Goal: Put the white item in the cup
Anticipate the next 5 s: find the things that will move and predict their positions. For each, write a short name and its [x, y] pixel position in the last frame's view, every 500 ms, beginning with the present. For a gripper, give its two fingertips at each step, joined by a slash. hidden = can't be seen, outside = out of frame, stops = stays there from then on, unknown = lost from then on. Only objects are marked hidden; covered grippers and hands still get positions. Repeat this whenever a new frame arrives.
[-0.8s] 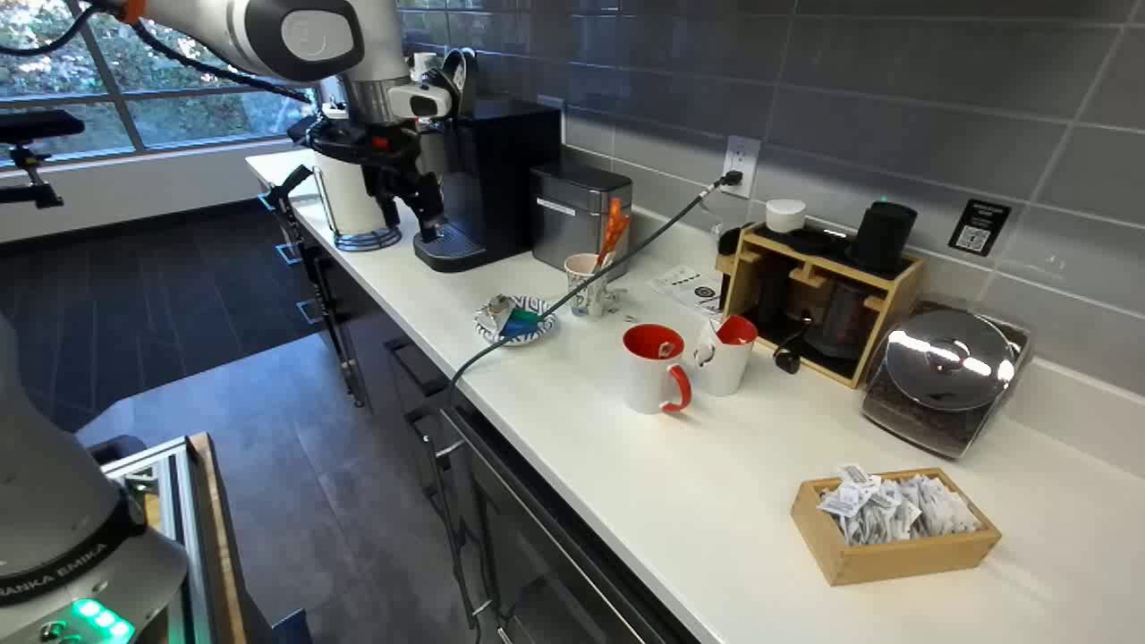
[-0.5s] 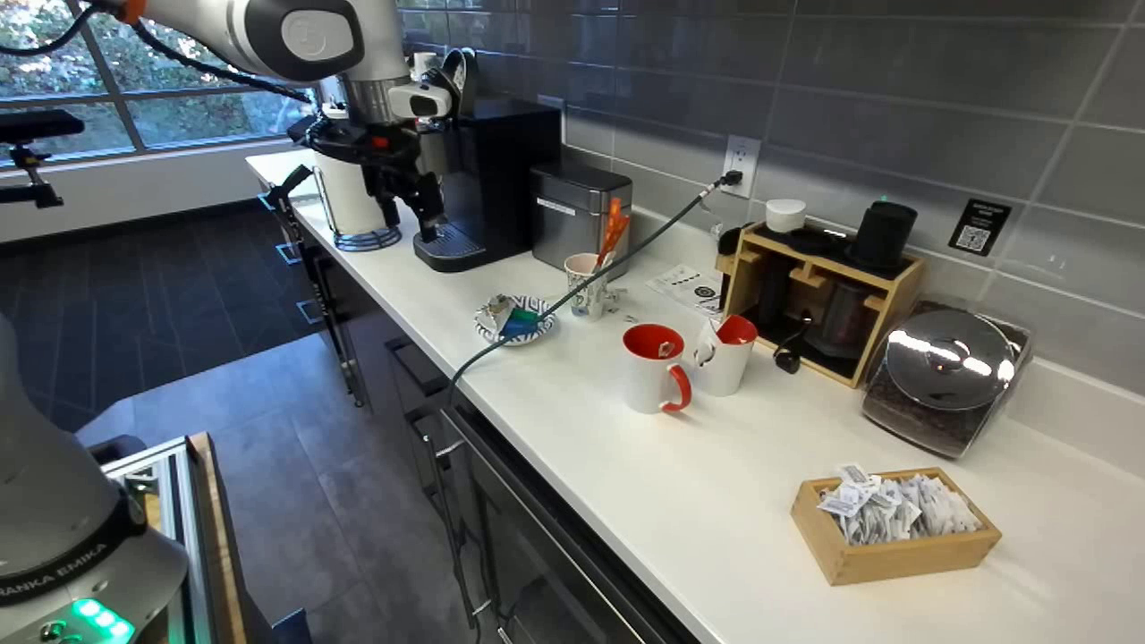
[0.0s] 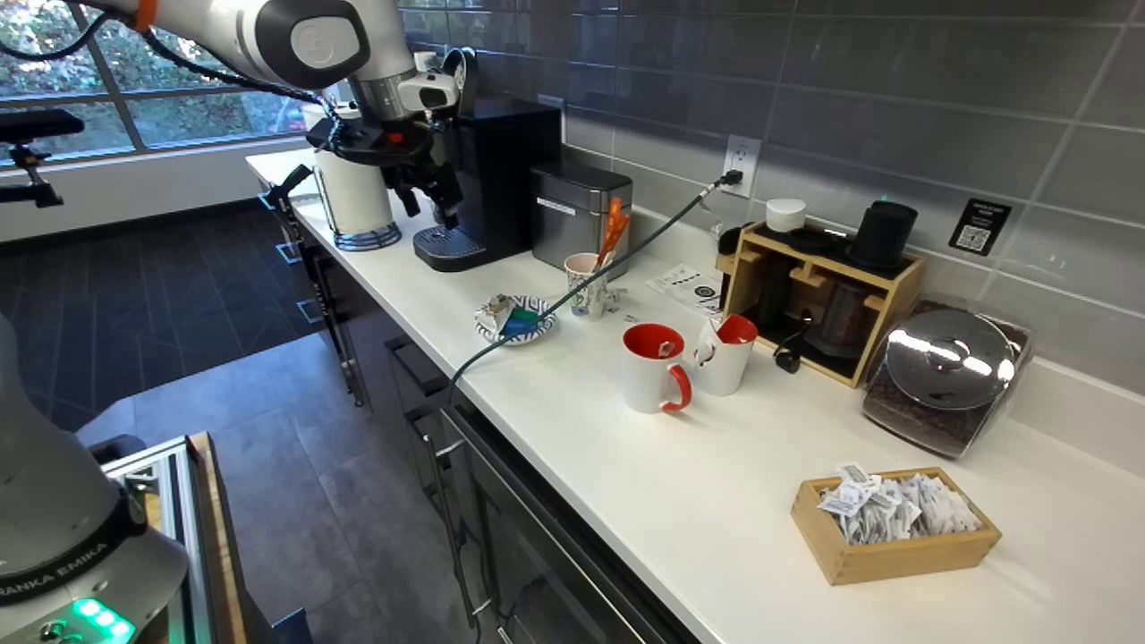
thin white stick: [560, 308] [560, 308] [560, 308] [560, 308] [560, 308] [562, 305] [563, 299] [547, 276] [531, 252] [531, 221] [548, 199]
gripper: [454, 228]/[418, 217] [493, 261]/[458, 249] [507, 274]/[475, 261] [539, 274]/[510, 263] [545, 298]/[520, 285] [555, 298]/[532, 285] [562, 302]/[544, 292] [559, 303]/[554, 300] [542, 268]/[536, 266] [522, 221]/[515, 222] [551, 200]/[543, 206]

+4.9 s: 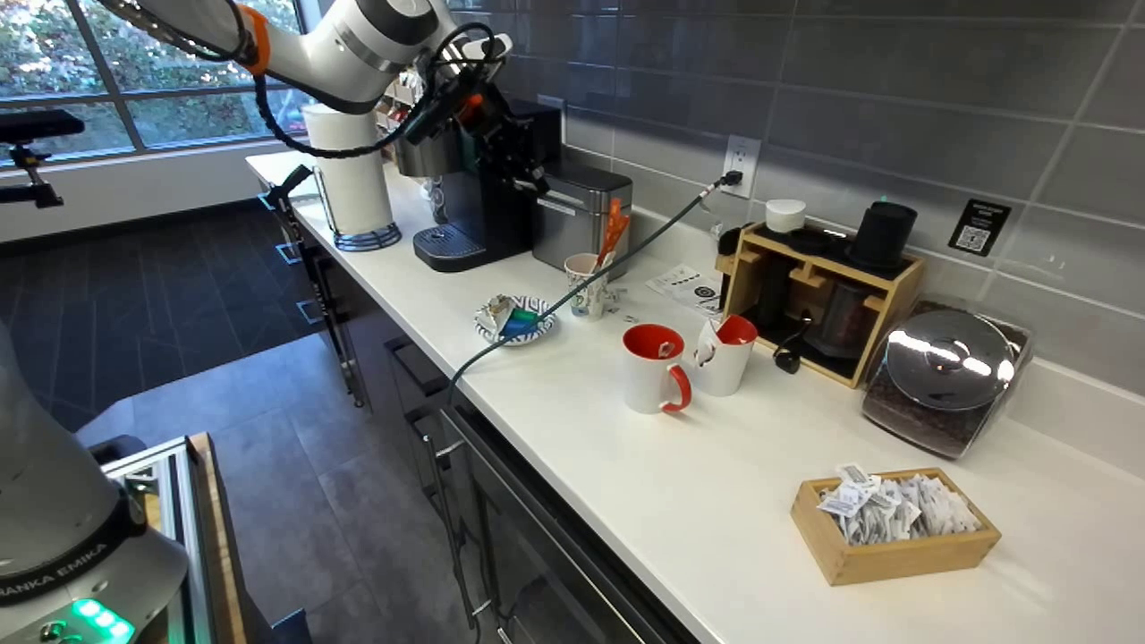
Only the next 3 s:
thin white stick: [546, 191] [553, 222] [560, 252] [567, 259] [571, 256] [575, 262] [581, 279]
gripper: [547, 192]/[539, 197] [559, 236]/[550, 243] [564, 247]/[556, 253] [569, 250]/[560, 257] [567, 237]/[559, 244] [580, 236]/[572, 244] [599, 215]/[569, 244]

